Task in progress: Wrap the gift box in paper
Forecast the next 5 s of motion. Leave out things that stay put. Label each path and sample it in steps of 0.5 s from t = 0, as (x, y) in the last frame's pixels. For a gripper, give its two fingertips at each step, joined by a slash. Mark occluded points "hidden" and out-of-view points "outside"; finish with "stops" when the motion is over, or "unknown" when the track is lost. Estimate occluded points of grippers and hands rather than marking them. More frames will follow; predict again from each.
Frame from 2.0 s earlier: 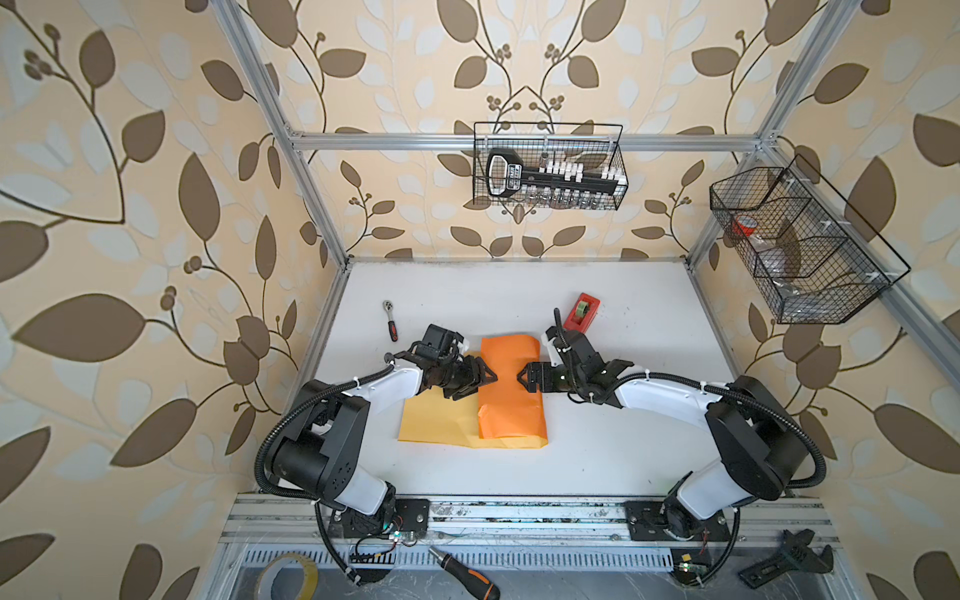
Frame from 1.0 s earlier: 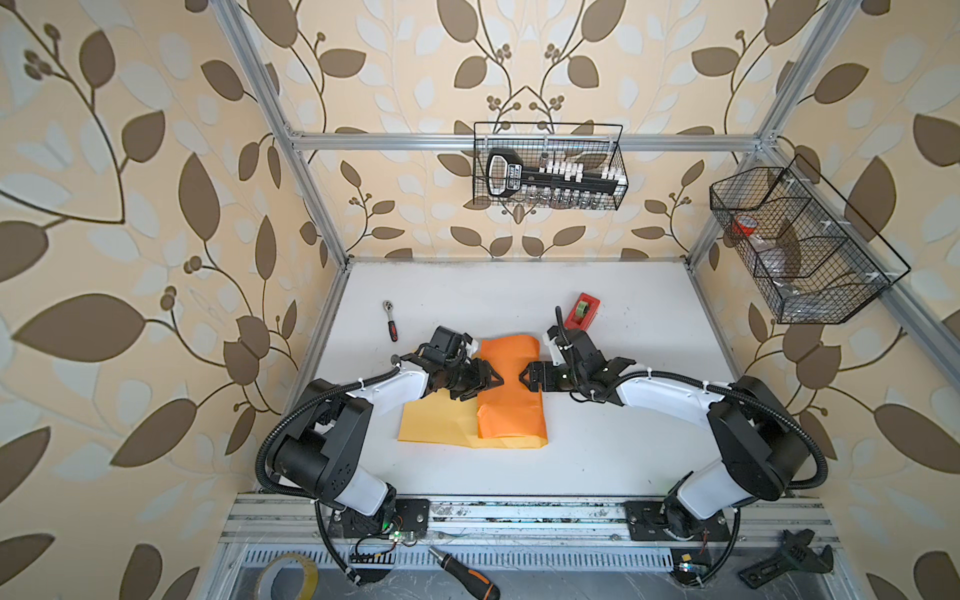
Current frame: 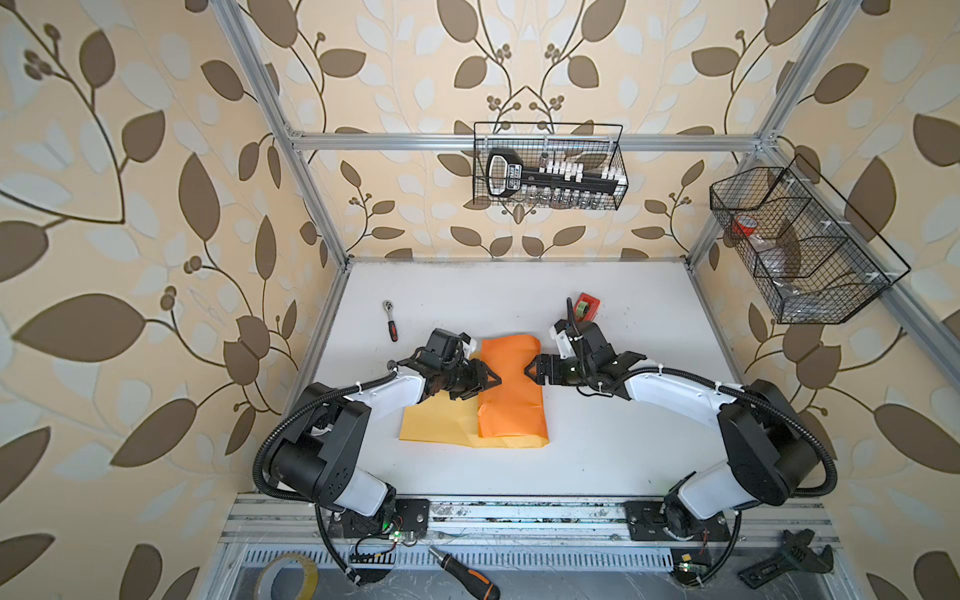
left gripper: (502, 379)/(489, 388) (507, 380)/(494, 389) (512, 381)/(498, 390) (514, 381)/(501, 390) (514, 381)/(501, 390) (511, 380)/(498, 389) (501, 377)/(489, 387) (451, 387)/(454, 402) (430, 391)/(438, 407) (434, 391)/(438, 403) (438, 390)/(438, 399)
right gripper: (525, 371)/(535, 382) (530, 373)/(542, 385) (535, 375)/(548, 387) (538, 378)/(552, 390) stops

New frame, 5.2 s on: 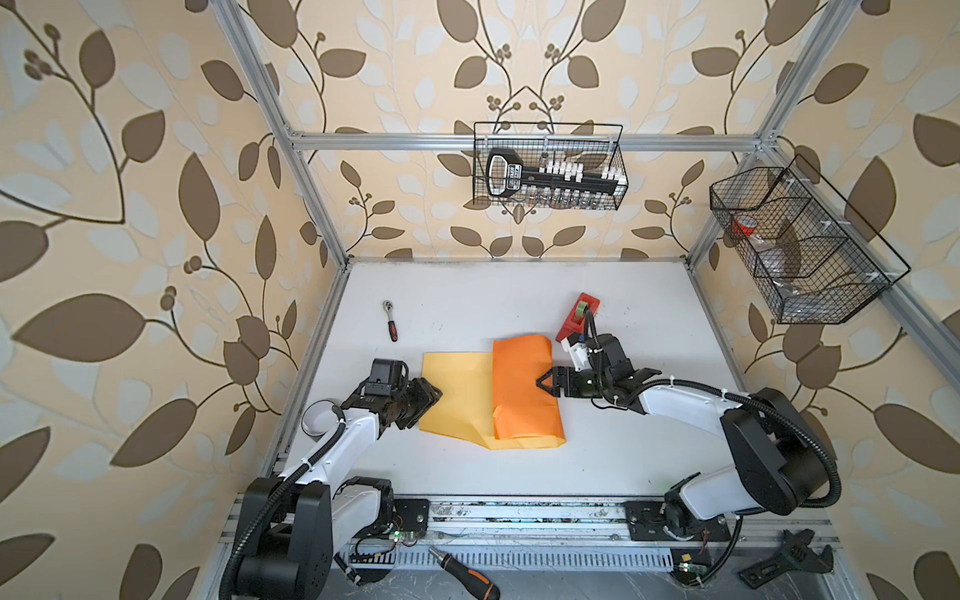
orange wrapping paper: (494, 394) (494, 394) (494, 393) (502, 393) (516, 393) stops
left gripper: (439, 390)/(438, 397) (436, 386)/(434, 393) (433, 383)/(431, 389) (446, 376)/(445, 383) (482, 374)/(480, 382) (508, 382)/(504, 391) (515, 386)/(509, 395) (515, 388)/(509, 397) (524, 387)/(518, 396) (534, 382)/(528, 391) (535, 375)/(530, 384)

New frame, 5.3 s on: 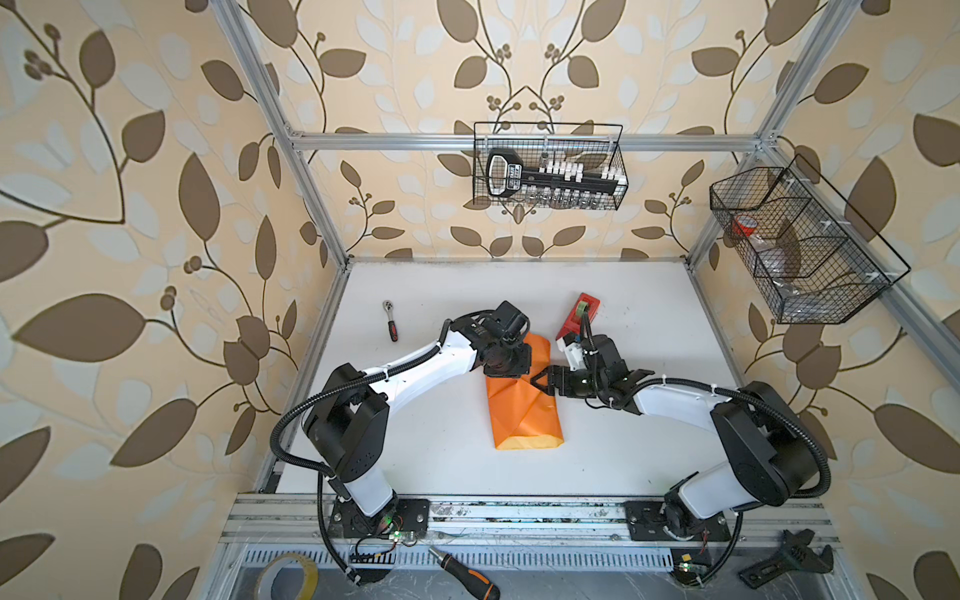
right gripper: (530, 381)/(547, 393) (530, 381)/(547, 393) (531, 381)/(547, 393) (531, 381)/(547, 393) (531, 382)/(547, 393) (531, 382)/(547, 393) (531, 381)/(547, 393) (533, 379)/(547, 391) (537, 375)/(552, 386) (546, 368)/(561, 379) (554, 368)/(569, 380)

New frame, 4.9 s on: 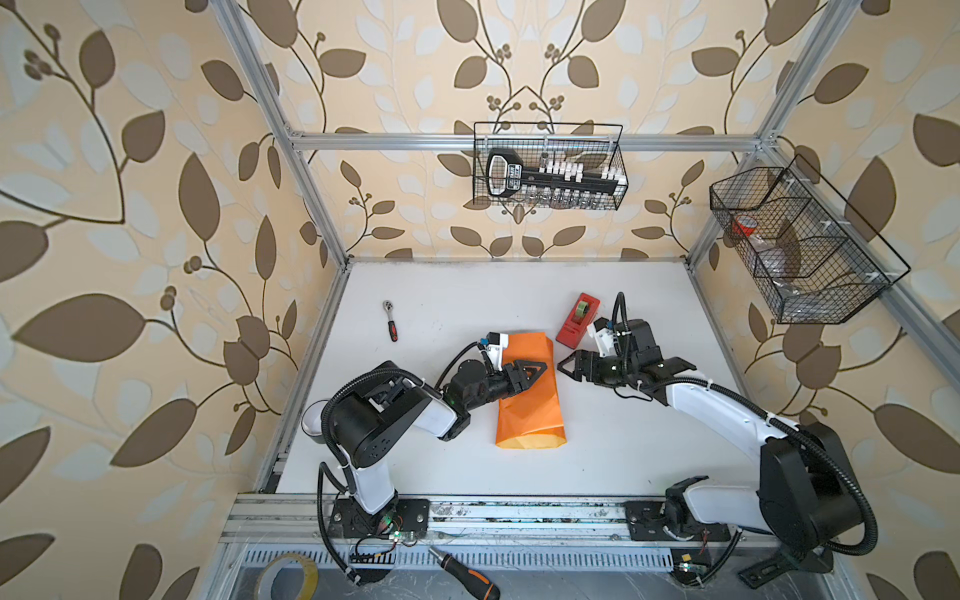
left gripper: (546, 364)/(540, 374) (547, 364)/(540, 374) (531, 360)/(523, 375) (516, 355)/(509, 367) (515, 366)/(521, 379) stops
right gripper: (557, 366)/(571, 378) (545, 378)/(561, 388) (545, 382)/(561, 394) (543, 384)/(561, 396) (543, 382)/(561, 394) (543, 374)/(560, 384) (537, 374)/(552, 384) (535, 375)/(552, 385) (535, 375)/(552, 385) (535, 375)/(552, 385) (552, 355)/(566, 367)

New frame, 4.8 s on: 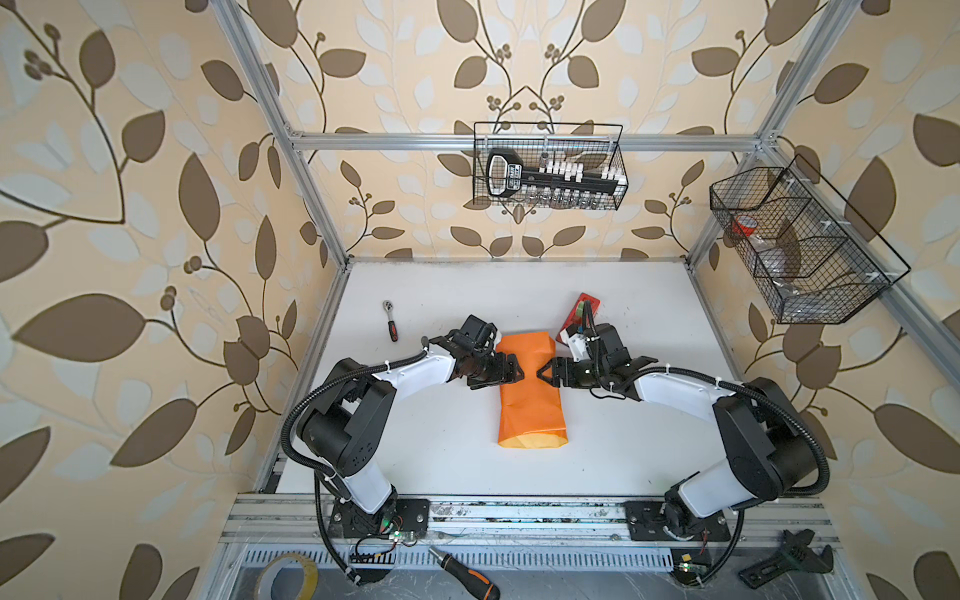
right gripper: (537, 374)/(552, 385) (574, 327)/(586, 339) (575, 317)/(587, 329) (568, 320)/(580, 331) (570, 321)/(580, 331) (573, 321)/(582, 331) (573, 319)/(579, 327) (567, 309)/(570, 313) (563, 326)/(566, 330) (562, 337)/(565, 340) (565, 347)/(567, 350)

